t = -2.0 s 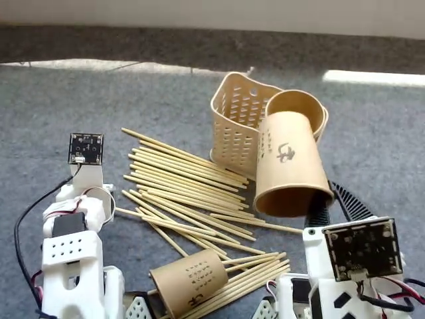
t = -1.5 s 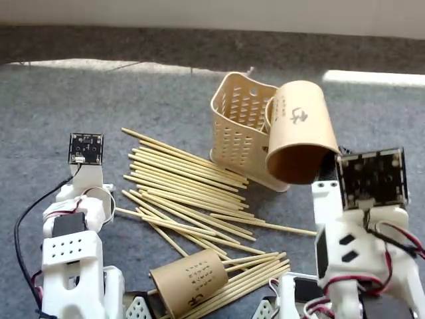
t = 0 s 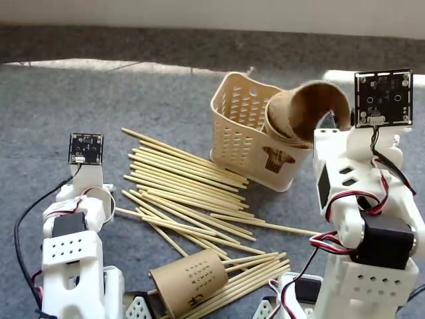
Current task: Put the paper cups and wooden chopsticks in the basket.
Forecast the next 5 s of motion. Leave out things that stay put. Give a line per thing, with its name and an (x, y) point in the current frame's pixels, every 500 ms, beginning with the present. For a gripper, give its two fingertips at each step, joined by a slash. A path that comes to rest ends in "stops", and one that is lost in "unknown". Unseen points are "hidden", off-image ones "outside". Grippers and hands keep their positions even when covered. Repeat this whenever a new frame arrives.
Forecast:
brown paper cup: (311, 114) (295, 117) (293, 120) stops
brown paper cup: (190, 282) (190, 282) (190, 282) (190, 282) (190, 282) (189, 280) (169, 260) (161, 246) (166, 274) (161, 277) (156, 280)
wooden chopstick: (214, 265) (214, 265) (214, 265) (214, 265) (214, 265) (214, 265) (198, 265) (191, 266) (191, 266) (189, 265) (187, 264)
wooden chopstick: (155, 219) (155, 219) (155, 219) (155, 219) (155, 219) (155, 219) (157, 210) (158, 207) stops
left gripper: (93, 186)/(100, 186) (93, 186)/(100, 186) (81, 186)/(88, 186) (66, 187)/(73, 187) (58, 189)/(64, 187) stops
right gripper: (330, 112)/(345, 113) (329, 113)/(335, 112) (269, 158)/(274, 155) (211, 226)/(216, 221) (203, 272)/(207, 261) (202, 276)/(206, 265) (206, 261)/(211, 252) (215, 235)/(220, 229) (195, 255)/(203, 242) (187, 264)/(197, 251) (180, 274)/(190, 259)

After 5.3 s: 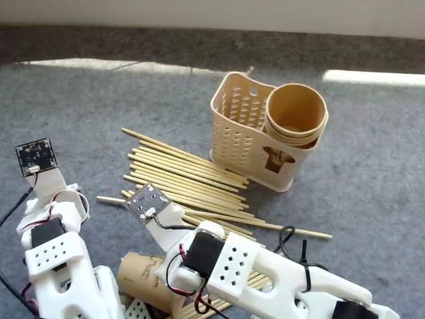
brown paper cup: (153, 282) (153, 282) (153, 282) (153, 282) (152, 280) (153, 288) (165, 266) (177, 245) (189, 223) (190, 221) (193, 220)
left gripper: (55, 187)/(62, 186) (55, 187)/(62, 186) (55, 187)/(62, 186) (55, 187)/(62, 186) (55, 187)/(62, 186) (55, 187)/(62, 186) (67, 171)/(80, 169) (78, 155)/(98, 153) (90, 138)/(116, 136) (125, 154)/(149, 159) (148, 166)/(171, 173)
right gripper: (176, 280)/(186, 265) (185, 265)/(195, 249) (189, 275)/(197, 257) (181, 285)/(187, 265) (174, 284)/(179, 265) (174, 291)/(177, 285) (186, 270)/(189, 264) (197, 249)/(202, 243) (209, 227)/(214, 223) (210, 221)/(215, 216) (211, 210)/(216, 205)

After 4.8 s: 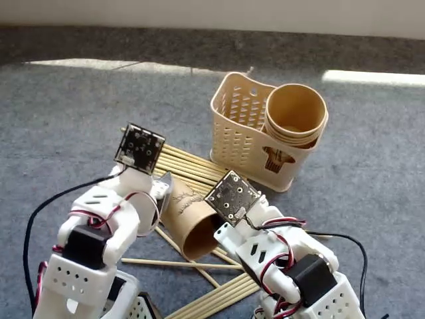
brown paper cup: (293, 120) (293, 120) (293, 120) (293, 120) (293, 120) (293, 120) (293, 120) (293, 120) (292, 126) stops
brown paper cup: (191, 219) (196, 220) (211, 221) (244, 184) (285, 123) (301, 108) (296, 112) (295, 115) (293, 122) stops
left gripper: (146, 164)/(169, 172) (150, 168)/(173, 175) (135, 163)/(158, 167) (135, 163)/(158, 167) (136, 164)/(159, 169) (136, 164)/(159, 169) (136, 164)/(159, 169) (136, 164)/(159, 169) (136, 164)/(159, 169) (150, 172)/(171, 180) (172, 186)/(191, 197)
right gripper: (211, 217)/(215, 213) (212, 198)/(218, 193) (230, 197)/(238, 193) (272, 173)/(282, 167) (317, 110)/(328, 109) (328, 100)/(337, 97) (329, 95)/(336, 96) (324, 103)/(330, 103) (307, 119)/(313, 119) (297, 133)/(303, 133) (296, 142)/(302, 141)

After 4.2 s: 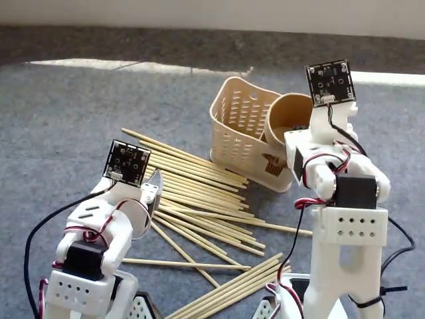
left gripper: (136, 164)/(159, 169) (158, 178)/(179, 187) (181, 191)/(199, 204) (203, 205)/(218, 221) (210, 226)/(223, 244) (216, 243)/(227, 263) (214, 245)/(225, 265) (213, 247)/(223, 268) (212, 251)/(221, 268) (213, 255)/(218, 265) (216, 257)/(219, 263)
right gripper: (297, 128)/(303, 128) (297, 137)/(303, 136) (296, 145)/(302, 144) (296, 154)/(301, 152) (296, 162)/(301, 161) (296, 169)/(301, 167) (295, 169)/(300, 167) stops

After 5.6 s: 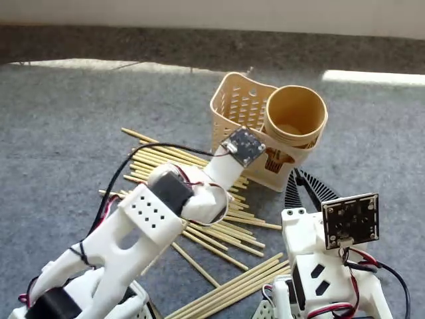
wooden chopstick: (181, 234) (199, 174) (227, 103) (245, 79) (244, 97) (250, 136) stops
wooden chopstick: (231, 297) (231, 297) (231, 297) (231, 297) (231, 297) (231, 297) (231, 297) (231, 297) (231, 297) (231, 292) (233, 284)
left gripper: (207, 205)/(210, 209) (215, 142)/(220, 145) (237, 64)/(245, 68) (248, 32)/(258, 36) (238, 48)/(255, 56) (229, 80)/(250, 90) (215, 175)/(230, 188) (215, 244)/(226, 262) (215, 273)/(224, 293) (213, 279)/(221, 297) (212, 258)/(219, 275)
right gripper: (292, 169)/(297, 168) (292, 169)/(297, 168) (290, 169)/(296, 167) (290, 168)/(296, 167) (290, 168)/(296, 167) (290, 168)/(296, 167) (308, 164)/(313, 164) (325, 161)/(330, 161) (328, 161)/(333, 161) stops

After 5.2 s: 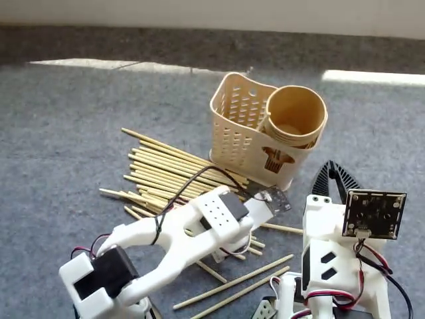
wooden chopstick: hidden (206, 241) (206, 234) (207, 227) hidden hidden hidden hidden (203, 68) (217, 78) (227, 101)
wooden chopstick: (159, 204) (159, 204) (160, 200) (162, 197) stops
left gripper: (211, 245)/(219, 261) (208, 236)/(216, 251) (210, 229)/(216, 240) (212, 222)/(216, 229) (210, 213)/(214, 218) (207, 203)/(211, 207) (203, 152)/(210, 156) (200, 100)/(208, 104) (200, 60)/(209, 64) (215, 66)/(224, 70) (223, 75)/(236, 80)

